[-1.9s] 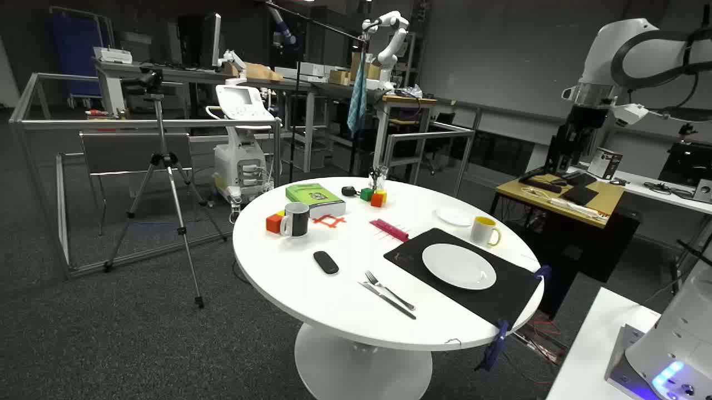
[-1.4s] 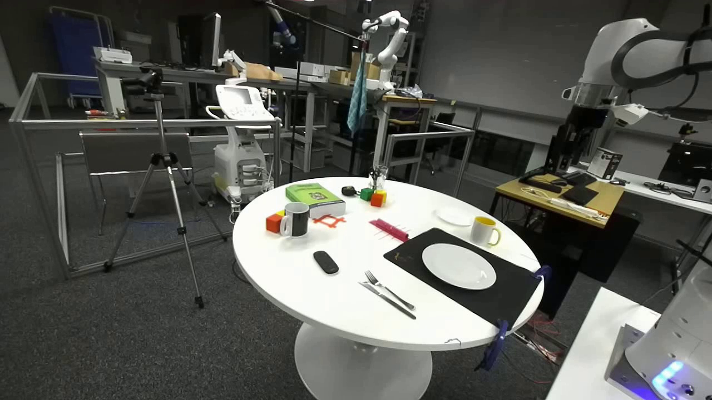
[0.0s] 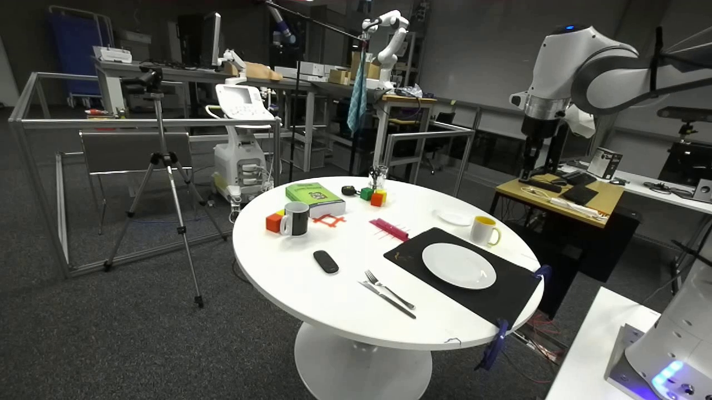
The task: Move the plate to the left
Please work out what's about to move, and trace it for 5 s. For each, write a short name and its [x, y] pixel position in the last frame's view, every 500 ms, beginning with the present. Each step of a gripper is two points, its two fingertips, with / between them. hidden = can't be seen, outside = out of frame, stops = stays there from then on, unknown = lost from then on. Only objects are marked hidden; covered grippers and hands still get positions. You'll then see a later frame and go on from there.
gripper: [526, 162]/[523, 179] [498, 173]/[496, 192] [477, 186]/[475, 203] [475, 190]/[473, 208] [476, 194]/[474, 212] [472, 213]/[475, 234] [471, 229]/[476, 254] [463, 249]/[466, 275] [467, 258]/[463, 284] [474, 260]/[466, 286] [474, 260]/[466, 285]

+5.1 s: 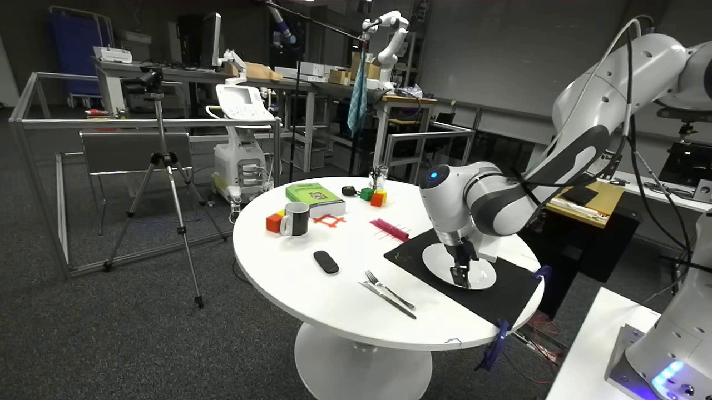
gripper: [474, 260]/[466, 286] [466, 263]/[463, 290] [453, 263]/[453, 291] [452, 259]/[453, 287] [453, 258]/[454, 286] [451, 263]/[451, 291] [453, 262]/[449, 290] [456, 261]/[449, 288] [457, 257]/[450, 283] [457, 262]/[454, 278] [457, 268]/[457, 272]

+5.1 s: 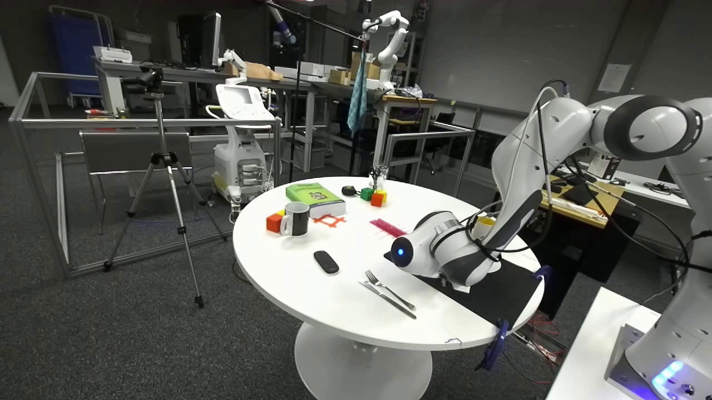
gripper: [459, 267]/[458, 269] [461, 263]/[461, 265] [462, 264]/[462, 265] [462, 260]/[462, 262] [460, 256]/[460, 258] [457, 250]/[456, 252] [457, 255]/[456, 256] [457, 255]/[456, 256] [456, 259]/[455, 260] [450, 249]/[449, 250] [428, 222]/[428, 224]

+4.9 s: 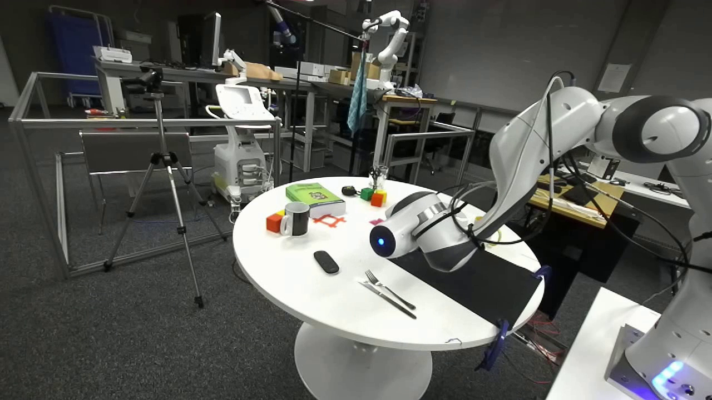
large white plate: hidden hidden [374, 209] [363, 211] [360, 216] [360, 220] [360, 227] [359, 235] [359, 237] stops
gripper: [431, 226]/[431, 227] [408, 215]/[408, 216] [391, 217]/[391, 219] [381, 222]/[381, 224] [379, 227]/[379, 228] [377, 230]/[377, 232] [377, 238]/[377, 239] [377, 246]/[377, 248] [377, 250]/[377, 252] [377, 245]/[378, 255] [378, 233]/[381, 257]

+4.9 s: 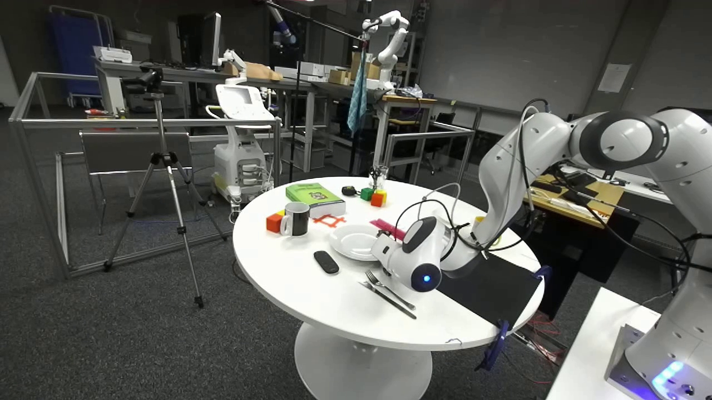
gripper: [377, 237]/[380, 258] [383, 225]/[384, 250] [388, 222]/[389, 248] [391, 224]/[391, 250] [391, 228]/[392, 254] [391, 230]/[392, 256] [391, 233]/[392, 258] [391, 235]/[392, 261] [391, 238]/[392, 264] [394, 235]/[392, 260] [408, 230]/[401, 253]

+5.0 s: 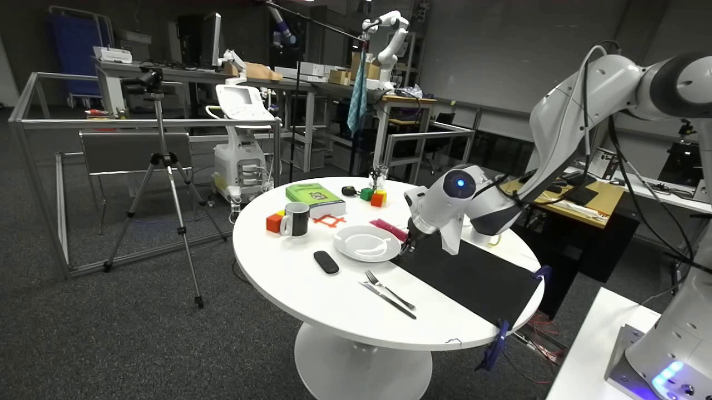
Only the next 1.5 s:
gripper: [408, 230]/[401, 253] [431, 228]/[419, 247] [450, 229]/[435, 244] [470, 230]/[450, 237]

